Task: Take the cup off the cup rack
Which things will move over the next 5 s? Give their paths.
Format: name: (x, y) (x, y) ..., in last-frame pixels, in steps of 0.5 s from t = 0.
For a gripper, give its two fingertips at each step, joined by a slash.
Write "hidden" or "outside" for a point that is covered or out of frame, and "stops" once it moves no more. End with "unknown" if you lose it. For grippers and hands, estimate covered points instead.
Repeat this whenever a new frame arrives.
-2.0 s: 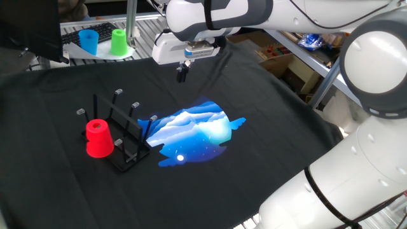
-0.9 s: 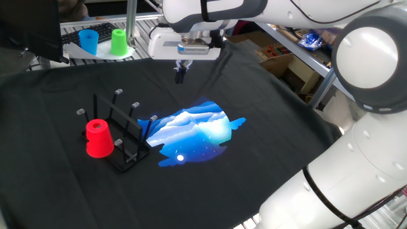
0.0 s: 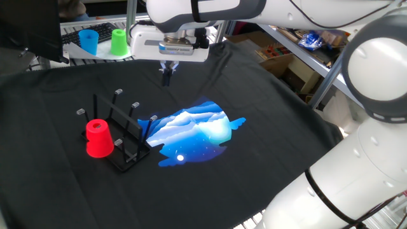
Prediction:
gripper: (166, 86)/(166, 86) (165, 87)/(165, 87) (165, 86)/(165, 86) (165, 87)/(165, 87) (165, 87)/(165, 87) (164, 87)/(164, 87) (149, 89)/(149, 89) (129, 95)/(129, 95) (112, 105)/(112, 105) (107, 109)/(107, 109) (105, 112)/(105, 112)

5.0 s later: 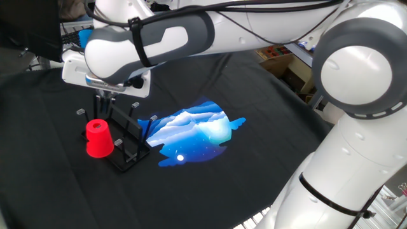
gripper: (105, 112)/(105, 112) (104, 113)/(104, 113) (104, 113)/(104, 113) (104, 114)/(104, 114) (104, 114)/(104, 114) (104, 114)/(104, 114) (119, 117)/(88, 111) (118, 118)/(86, 110) (112, 121)/(81, 114) (110, 126)/(79, 119) (111, 130)/(81, 123)

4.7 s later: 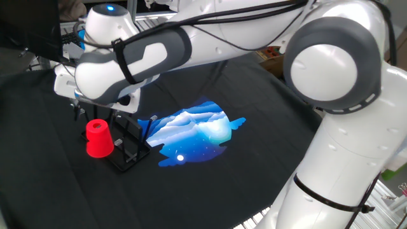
red cup: (99, 139) (99, 139) (99, 139) (99, 139) (99, 139) (99, 139) (100, 134) (102, 126) (106, 118) (109, 110) (112, 105)
gripper: (110, 126)/(79, 120) (112, 131)/(82, 126) (112, 134)/(82, 129) (113, 135)/(83, 130) (113, 135)/(83, 130) (113, 135)/(83, 130) (109, 133)/(90, 130) (112, 121)/(91, 118) (116, 113)/(95, 110) (117, 108)/(96, 104) (122, 100)/(100, 96)

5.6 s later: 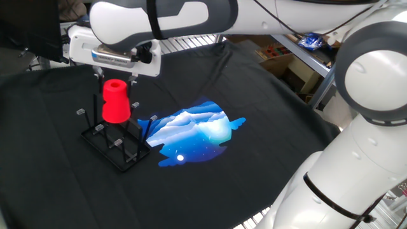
red cup: (116, 102) (115, 101) (115, 101) (127, 94) (143, 87) (158, 81) (165, 78) (164, 79) (163, 79) (165, 80) (170, 85)
gripper: (126, 96)/(105, 93) (125, 96)/(105, 91) (126, 96)/(105, 92) (138, 89)/(117, 86) (155, 81)/(136, 79) (168, 75)/(150, 74) (174, 73)/(157, 73) (173, 73)/(155, 73) (173, 74)/(155, 72) (174, 74)/(156, 73) (181, 80)/(165, 79)

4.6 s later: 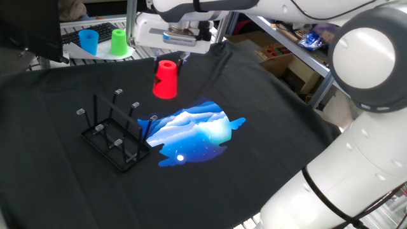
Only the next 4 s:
red cup: (165, 80) (171, 86) (170, 95) (166, 102) (164, 107) (165, 108) (165, 108) (168, 114) (170, 118)
gripper: (174, 74)/(156, 73) (181, 80)/(165, 80) (179, 90)/(163, 89) (176, 96)/(160, 96) (173, 102)/(158, 102) stops

